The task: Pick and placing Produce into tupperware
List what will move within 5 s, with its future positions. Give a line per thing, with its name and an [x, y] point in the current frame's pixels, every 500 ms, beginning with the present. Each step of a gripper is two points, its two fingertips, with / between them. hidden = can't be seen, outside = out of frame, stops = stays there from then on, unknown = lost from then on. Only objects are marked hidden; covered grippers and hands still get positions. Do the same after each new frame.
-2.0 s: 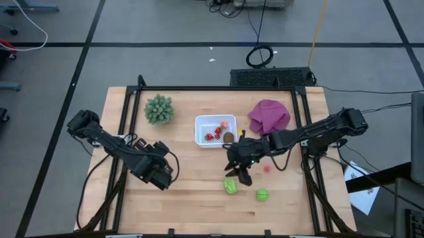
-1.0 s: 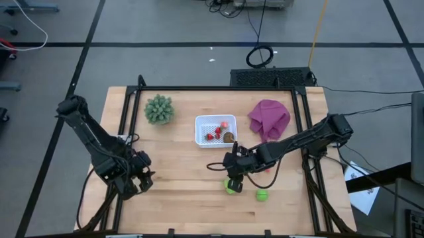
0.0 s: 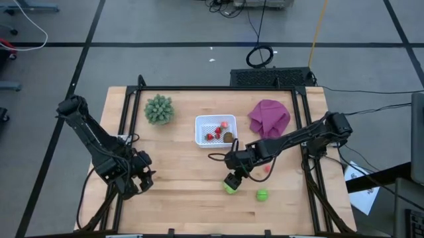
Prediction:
light green toy lettuce: [230, 186] [230, 186] [230, 189] [229, 191] [228, 188] [225, 183] [220, 168] [218, 139] [222, 123] [224, 125] [221, 129]
robot's right gripper: [229, 185]/[234, 179] [229, 185]/[234, 180] [228, 193]/[233, 188] [228, 192]/[232, 188] [226, 190]/[230, 187] [224, 186]/[227, 183] [218, 176]/[221, 172] [216, 140]/[218, 137] [224, 125]/[226, 120] [225, 129]/[227, 125] [221, 133]/[223, 128]

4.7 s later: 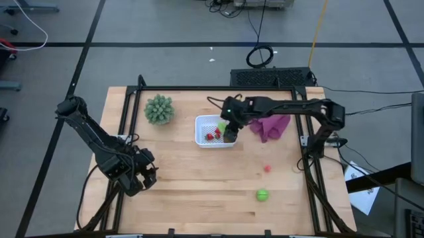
red strawberry: [218, 130] hidden hidden hidden [218, 130] [218, 130] [218, 131] [218, 131] [218, 131] [210, 128] [206, 126]

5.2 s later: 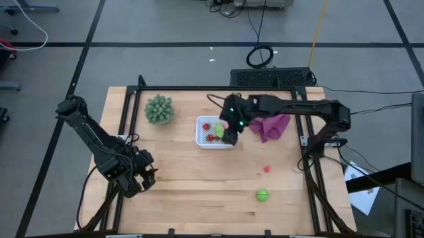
small pink fruit: [267, 169] hidden hidden hidden hidden hidden hidden hidden hidden hidden [223, 133]
robot's right gripper: [222, 141]/[224, 135] [251, 169]/[256, 161] [264, 173]/[270, 166] [266, 172]/[271, 165] [265, 170]/[271, 164] [265, 171]/[271, 165] [266, 172]/[272, 166] [267, 172]/[272, 167] [264, 171]/[267, 168] [242, 158]/[245, 154] [222, 134]/[225, 131]

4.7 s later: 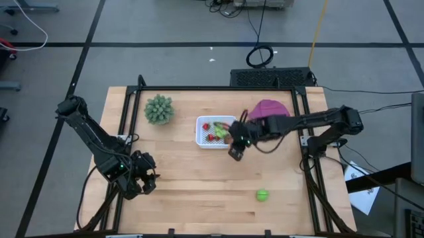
small pink fruit: [229, 139] [218, 128] hidden hidden hidden hidden hidden [230, 132] stops
robot's right gripper: [231, 146]/[233, 142] [218, 133]/[219, 129] [220, 128]/[221, 124] [218, 125]/[219, 121] [221, 131]/[222, 127] [220, 133]/[222, 128] [219, 132]/[221, 127] [225, 131]/[228, 126] [258, 176]/[262, 169] [268, 191]/[274, 186] [258, 195]/[264, 191]

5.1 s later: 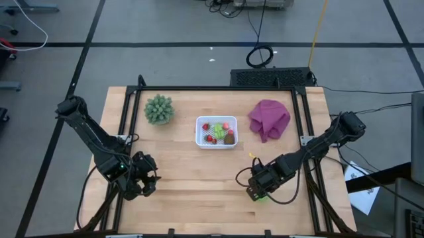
round green lime: [262, 194] [262, 194] [262, 194] [263, 194] [263, 195] [262, 195] [260, 194] [283, 191] [290, 187] stops
robot's right gripper: [258, 196]/[264, 193] [259, 195]/[265, 192] [260, 194]/[266, 191] [261, 196]/[268, 194] [260, 196]/[266, 194] [259, 199]/[265, 196] [257, 193]/[263, 190] [257, 188]/[262, 185] [256, 184]/[260, 181] [250, 190]/[252, 188] [256, 194]/[258, 193]

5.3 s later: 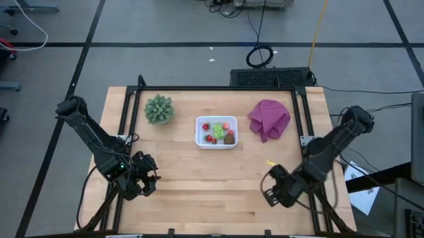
robot's right gripper: [275, 197]/[275, 196] [307, 199]/[307, 199] [304, 200]/[307, 199] [303, 198]/[312, 194] [298, 202]/[309, 195] [291, 197]/[301, 189] [290, 192]/[300, 183] [290, 189]/[299, 180] [287, 191]/[296, 182] stops

